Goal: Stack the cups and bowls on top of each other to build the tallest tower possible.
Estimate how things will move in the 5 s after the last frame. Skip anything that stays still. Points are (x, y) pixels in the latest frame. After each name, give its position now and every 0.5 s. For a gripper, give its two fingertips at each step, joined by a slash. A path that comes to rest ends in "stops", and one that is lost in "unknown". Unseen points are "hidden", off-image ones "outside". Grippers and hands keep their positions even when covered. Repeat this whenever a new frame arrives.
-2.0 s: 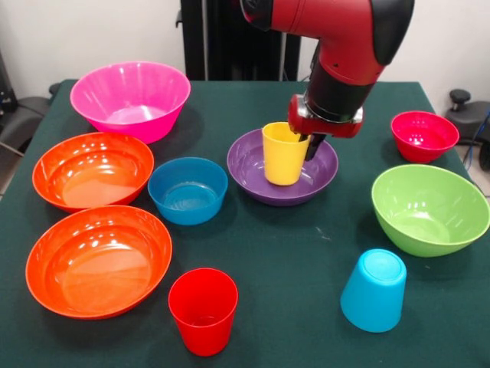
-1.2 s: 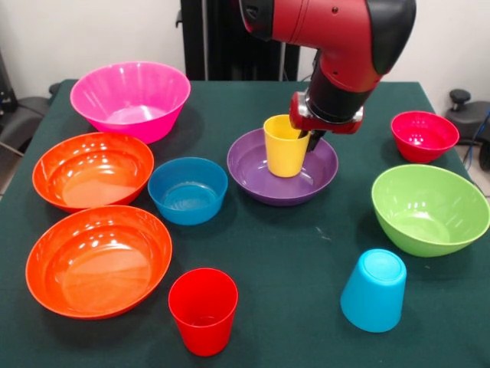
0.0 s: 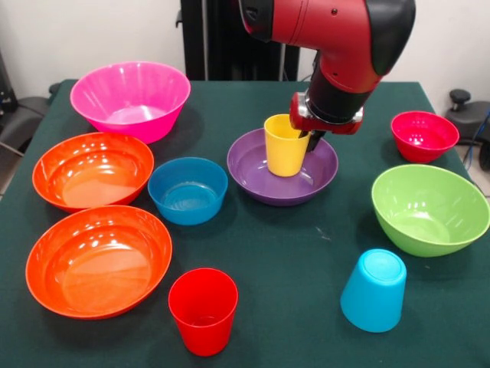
gripper: (305, 152)/(305, 152) (317, 153)/(293, 151) (317, 153)/(293, 151) (322, 144)/(297, 141) (329, 126)/(303, 124) (328, 117)/(301, 114) (304, 110)/(274, 106) (285, 116)/(251, 114) (281, 117)/(246, 124) (287, 118)/(260, 134) (254, 118)/(234, 138)

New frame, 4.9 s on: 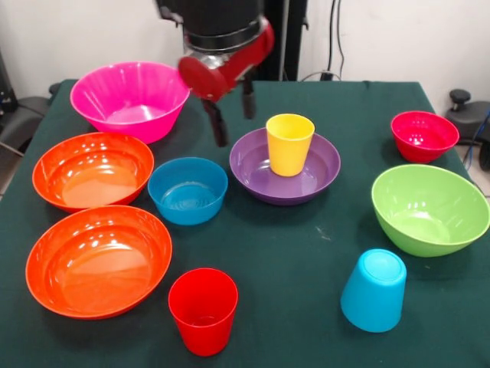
gripper: (254, 118)/(234, 138) (178, 123)/(159, 142) (154, 134)/(136, 152) (188, 134)/(177, 153) (211, 137)/(205, 157) (209, 142)/(205, 161) (210, 145)/(206, 164) (208, 151)/(205, 171) (205, 147)/(202, 167) (207, 124)/(200, 143) (211, 101)/(188, 115)

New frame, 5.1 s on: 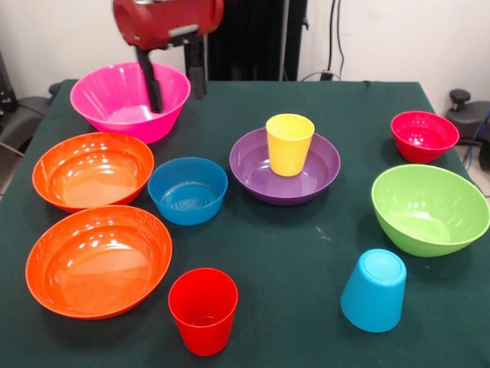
gripper: (193, 97)/(162, 106) (145, 90)/(109, 92) (133, 82)/(100, 79) (152, 69)/(122, 66) (186, 73)/(157, 71) (203, 77)/(173, 76) (204, 76)/(175, 74) (210, 79)/(182, 78) (201, 75)/(174, 72) (191, 72)/(164, 68) (185, 81)/(159, 77)

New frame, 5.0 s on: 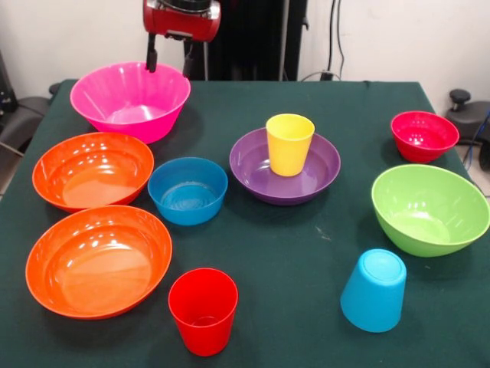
gripper: (185, 76)/(158, 73) (185, 88)/(158, 85) (187, 92)/(161, 89) (184, 92)/(158, 89) (184, 93)/(158, 90) (182, 94)/(155, 91) (188, 97)/(162, 94) (203, 98)/(177, 96) (217, 101)/(192, 99) (216, 96)/(192, 94) (208, 90)/(184, 86)

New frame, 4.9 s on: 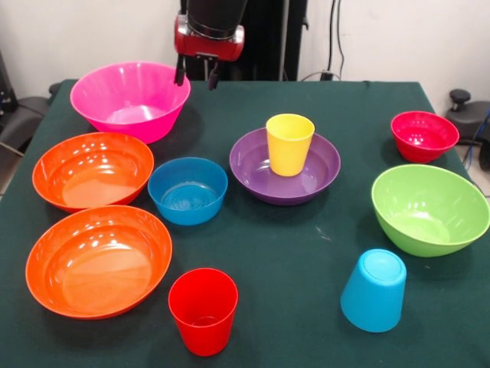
large pink bowl: (131, 102) (131, 102) (131, 102) (131, 102) (131, 102) (131, 102) (126, 101) (119, 100) (116, 97) (125, 83) (149, 72)
gripper: (209, 90)/(185, 87) (204, 89)/(181, 86) (206, 91)/(183, 88) (205, 95)/(182, 92) (193, 104)/(170, 100) (186, 114)/(163, 111) (184, 115)/(168, 113) (171, 111)/(171, 111) (167, 104)/(167, 104) (185, 76)/(185, 76) (214, 67)/(214, 67)

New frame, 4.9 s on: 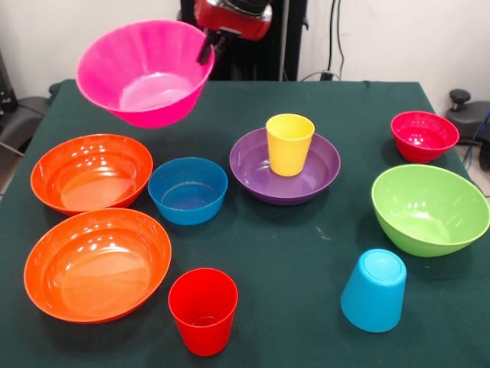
large pink bowl: (146, 74) (156, 70) (162, 63) (179, 58) (209, 62) (234, 73) (250, 74) (258, 77) (269, 87) (277, 89) (278, 87)
gripper: (201, 68)/(201, 68) (223, 67)/(223, 67) (224, 61)/(224, 61) (233, 55)/(233, 55) (267, 56)/(267, 56) (291, 64)/(291, 64) (310, 74)/(310, 74) (319, 76)/(319, 76) (324, 86)/(324, 86) (337, 94)/(337, 94) (338, 94)/(338, 94)

